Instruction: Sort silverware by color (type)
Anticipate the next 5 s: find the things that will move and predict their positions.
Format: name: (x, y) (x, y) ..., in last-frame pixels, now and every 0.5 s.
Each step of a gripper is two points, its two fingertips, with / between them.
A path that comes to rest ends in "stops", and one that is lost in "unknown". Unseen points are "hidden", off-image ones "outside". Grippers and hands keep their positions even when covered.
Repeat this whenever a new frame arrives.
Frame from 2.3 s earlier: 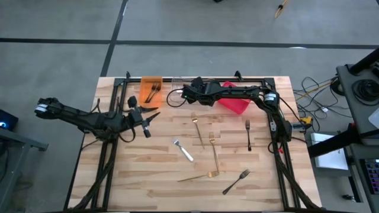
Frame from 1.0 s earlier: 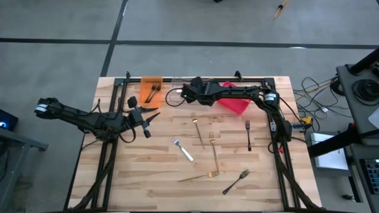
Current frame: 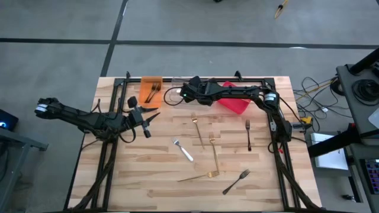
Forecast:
robot's left gripper: (159, 109)/(160, 112) (159, 109)/(160, 112) (159, 109)/(160, 112) (159, 109)/(160, 112) (159, 109)/(160, 112) (159, 109)/(160, 112) (159, 109)/(160, 112) (159, 109)/(160, 112) (161, 111)/(163, 114) (174, 105)/(176, 108) (191, 97)/(192, 100)
robot's right gripper: (196, 86)/(201, 84) (194, 87)/(201, 84) (194, 87)/(200, 84) (192, 88)/(198, 85) (190, 89)/(198, 84) (188, 86)/(197, 82) (185, 85)/(193, 80) (192, 99)/(198, 92) (202, 107)/(205, 99) (209, 103)/(211, 94) (211, 103)/(213, 94)

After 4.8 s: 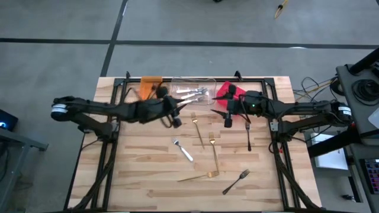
robot's left gripper: (185, 100)/(186, 103) (195, 92)/(195, 95) (192, 91)/(193, 93) (192, 91)/(193, 93) (192, 91)/(193, 93) (191, 93)/(192, 97) (189, 92)/(191, 96) (192, 87)/(192, 92) (192, 92)/(192, 97) stops
robot's right gripper: (211, 109)/(212, 99) (215, 94)/(217, 86) (220, 80)/(220, 80) (225, 66)/(225, 66) (229, 61)/(229, 61) stops

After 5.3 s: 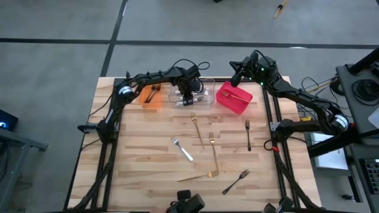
robot's left gripper: (190, 96)/(190, 99) (191, 88)/(191, 90) (191, 88)/(192, 90) (191, 89)/(193, 90) (193, 90)/(195, 91) (193, 94)/(195, 95) (191, 92)/(194, 93) (189, 96)/(191, 97) (189, 96)/(191, 97) (191, 94)/(193, 95) (186, 96)/(188, 98)

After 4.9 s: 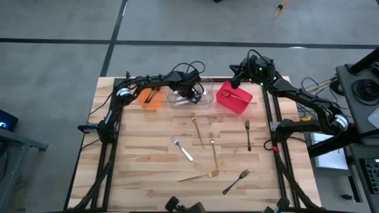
robot's left gripper: (188, 96)/(190, 97) (185, 97)/(187, 99) (188, 92)/(190, 94) (186, 88)/(188, 91) (186, 91)/(186, 94) (185, 90)/(186, 93) (185, 92)/(186, 95) (186, 95)/(186, 98) (176, 91)/(176, 94) (163, 93)/(164, 96) (161, 92)/(162, 96)
robot's right gripper: (230, 66)/(230, 66) (230, 66)/(230, 66) (230, 66)/(230, 66) (225, 77)/(225, 77) (218, 96)/(218, 96) (220, 107)/(220, 107) (226, 126)/(226, 126) (218, 133)/(218, 133) (210, 143)/(213, 141) (213, 147)/(218, 144) (212, 147)/(215, 145)

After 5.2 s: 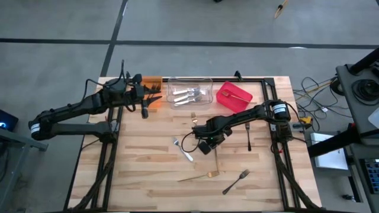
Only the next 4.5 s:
gold fork: (214, 151) (218, 149) (220, 140) (223, 115) (229, 98) (237, 92) (239, 92) (237, 94) stops
robot's right gripper: (214, 147)/(216, 145) (215, 144)/(215, 144) (216, 137)/(216, 137) (219, 117)/(219, 117) (226, 94)/(226, 93) (236, 90)/(236, 90) (236, 92)/(236, 92) (233, 93)/(233, 93) stops

